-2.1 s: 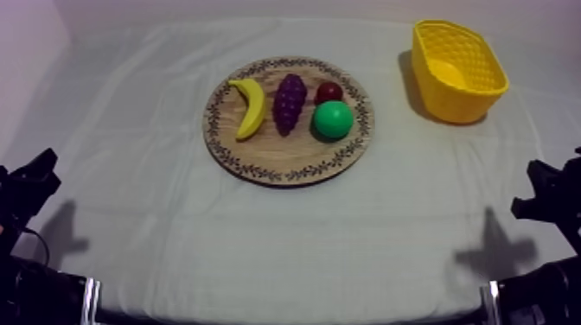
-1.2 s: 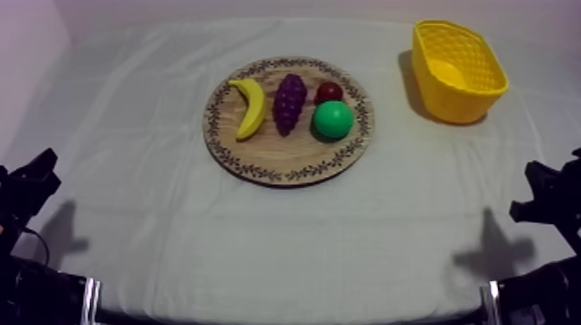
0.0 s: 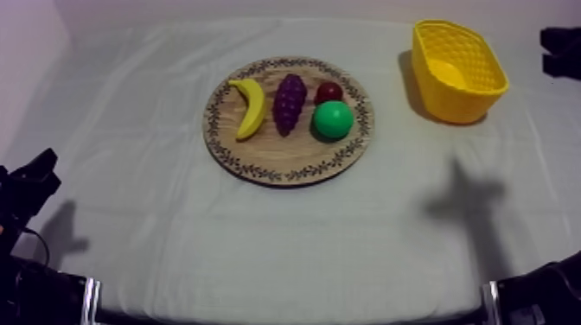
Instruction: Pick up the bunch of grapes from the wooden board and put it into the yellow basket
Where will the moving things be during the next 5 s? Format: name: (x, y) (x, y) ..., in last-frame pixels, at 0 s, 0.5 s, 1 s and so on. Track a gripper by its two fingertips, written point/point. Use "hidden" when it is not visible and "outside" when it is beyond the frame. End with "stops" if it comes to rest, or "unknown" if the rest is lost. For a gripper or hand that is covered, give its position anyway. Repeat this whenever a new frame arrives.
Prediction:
robot's right gripper: (547, 40)/(548, 40) outside outside outside outside outside outside outside (288, 12)/(289, 12) (251, 34)/(317, 24) (250, 58)/(316, 44)

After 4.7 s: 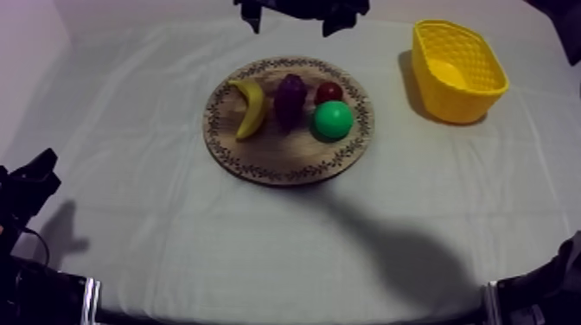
purple bunch of grapes: (290, 103) (290, 103) (290, 103) (290, 103) (290, 102) (291, 100) (317, 96) (371, 88) (453, 63) (474, 19) (473, 17)
robot's right gripper: (249, 39)/(318, 27) (254, 75)/(316, 61) (261, 97)/(315, 85) (259, 107)/(311, 94) (261, 109)/(306, 97) (269, 107)/(300, 98) (272, 95)/(305, 82) (354, 97)/(387, 79) (428, 54)/(463, 48) outside (451, 3)/(480, 8)

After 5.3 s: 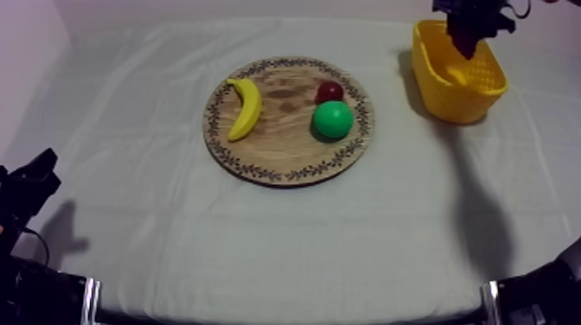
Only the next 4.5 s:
purple bunch of grapes: (465, 32) (463, 56) (456, 75) (448, 71) stops
robot's right gripper: (441, 32)/(469, 35) (442, 52)/(469, 54) (432, 54)/(478, 57) (443, 49)/(490, 53) (473, 62)/(492, 62) (505, 83)/(506, 83) (533, 144)/(533, 144) (531, 177)/(532, 177) (531, 177)/(531, 177) (523, 175)/(524, 175)

